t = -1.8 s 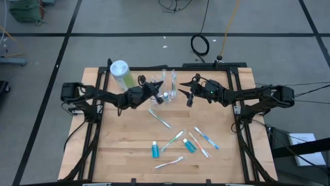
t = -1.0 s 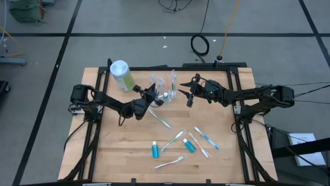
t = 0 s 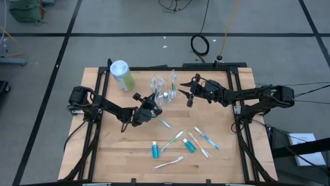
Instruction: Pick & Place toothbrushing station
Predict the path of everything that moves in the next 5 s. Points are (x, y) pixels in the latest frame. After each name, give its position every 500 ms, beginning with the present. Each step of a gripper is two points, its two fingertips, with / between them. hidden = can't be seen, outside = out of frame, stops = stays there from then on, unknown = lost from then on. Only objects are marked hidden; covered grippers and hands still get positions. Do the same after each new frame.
robot's left gripper: (154, 93)/(155, 94) (154, 92)/(159, 96) (158, 102)/(161, 107) (156, 128)/(158, 131) (154, 143)/(158, 144) (156, 142)/(160, 144) (160, 143)/(163, 147) (158, 140)/(161, 145) (157, 141)/(160, 146) (154, 145)/(157, 149) (160, 141)/(160, 141)

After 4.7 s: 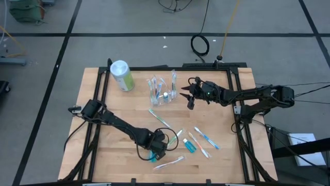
blue mouthwash bottle: (153, 154) (153, 154) (152, 154) (149, 151) (149, 151) (148, 152) (146, 153) (145, 151) (151, 139) hidden hidden
robot's left gripper: (154, 145)/(156, 148) (160, 138)/(161, 139) (151, 149)/(156, 153) (149, 145)/(154, 148) (146, 144)/(151, 147) (143, 143)/(148, 145) (142, 145)/(147, 147) (145, 146)/(148, 147) (154, 122)/(156, 124) (167, 88)/(169, 90) (165, 86)/(168, 88)

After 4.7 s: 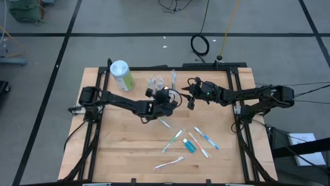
robot's left gripper: (166, 88)/(168, 89) (166, 89)/(169, 91) (163, 91)/(166, 93) (164, 91)/(168, 94) (162, 84)/(166, 88) (151, 81)/(154, 84) (152, 79)/(154, 82) (153, 76)/(155, 79) (157, 76)/(158, 78) stops
robot's right gripper: (180, 94)/(181, 89) (180, 94)/(182, 90) (181, 95)/(183, 91) (181, 95)/(183, 91) (181, 96)/(183, 91) (180, 101)/(181, 97) (175, 115)/(175, 111) (198, 133)/(199, 130) (199, 132)/(201, 128) (199, 132)/(201, 128) (200, 135)/(201, 131)

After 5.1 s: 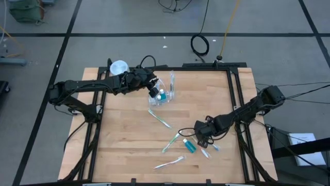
blue toothbrush: (208, 140) (191, 115) (177, 93) (172, 85) (173, 86) (173, 86) (173, 86) (173, 86) (173, 86) (173, 86) (177, 84)
robot's left gripper: (157, 76)/(158, 79) (157, 77)/(159, 80) (156, 76)/(157, 78) (155, 76)/(157, 78) (154, 77)/(155, 80) (151, 85)/(152, 87) (153, 98)/(154, 101) (156, 111)/(158, 114) (157, 117)/(160, 119) (152, 114)/(158, 115) (151, 116)/(154, 116)
robot's right gripper: (199, 133)/(201, 130) (192, 126)/(192, 125) (173, 90)/(173, 89) (169, 84)/(169, 83) (171, 84)/(173, 83) (173, 86)/(176, 82) (186, 86)/(189, 82) (190, 85)/(192, 81) (190, 87)/(192, 83) (189, 90)/(191, 86) (189, 90)/(191, 86)

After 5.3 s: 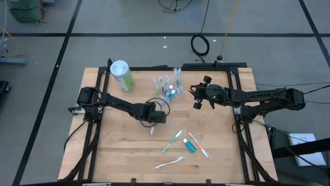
blue mouthwash bottle: (189, 146) (189, 146) (189, 146) (189, 146) (189, 146) (189, 146) (189, 146) (189, 146) (189, 146) hidden (179, 123)
green toothbrush: (155, 121) hidden (168, 83) (166, 87) (165, 89) stops
robot's left gripper: (152, 121)/(152, 121) (156, 116)/(156, 116) (168, 86)/(168, 86) (165, 86)/(165, 86) (163, 96)/(163, 96) (162, 94)/(164, 96) (156, 88)/(160, 90) stops
robot's right gripper: (189, 90)/(191, 86) (189, 90)/(191, 86) (189, 90)/(190, 86) (190, 93)/(192, 89) (187, 103)/(188, 99) (187, 111)/(187, 107) (185, 121)/(184, 117) (184, 143)/(184, 138) (184, 144)/(186, 140) (183, 144)/(183, 141) (174, 121)/(175, 117)

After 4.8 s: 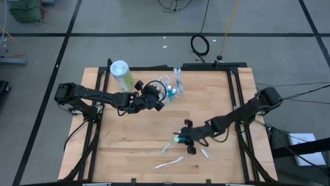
blue mouthwash bottle: (182, 140) (177, 107) (176, 91) (171, 89) (171, 89) (171, 89) stops
robot's left gripper: (157, 86)/(160, 90) (162, 94)/(164, 98) (164, 95)/(166, 99) (164, 95)/(167, 98) (164, 95)/(167, 99) (164, 95)/(167, 99) (164, 95)/(167, 99) (164, 96)/(166, 99) (164, 94)/(166, 98) (179, 96)/(181, 100) (168, 93)/(170, 95)
robot's right gripper: (178, 141)/(177, 138) (172, 105)/(173, 102) (172, 89)/(174, 87) (167, 87)/(169, 85) (167, 86)/(169, 83) (167, 87)/(169, 84) (166, 87)/(169, 84) (168, 89)/(170, 85) (171, 89)/(172, 86) (183, 90)/(184, 89) (193, 84)/(193, 84)

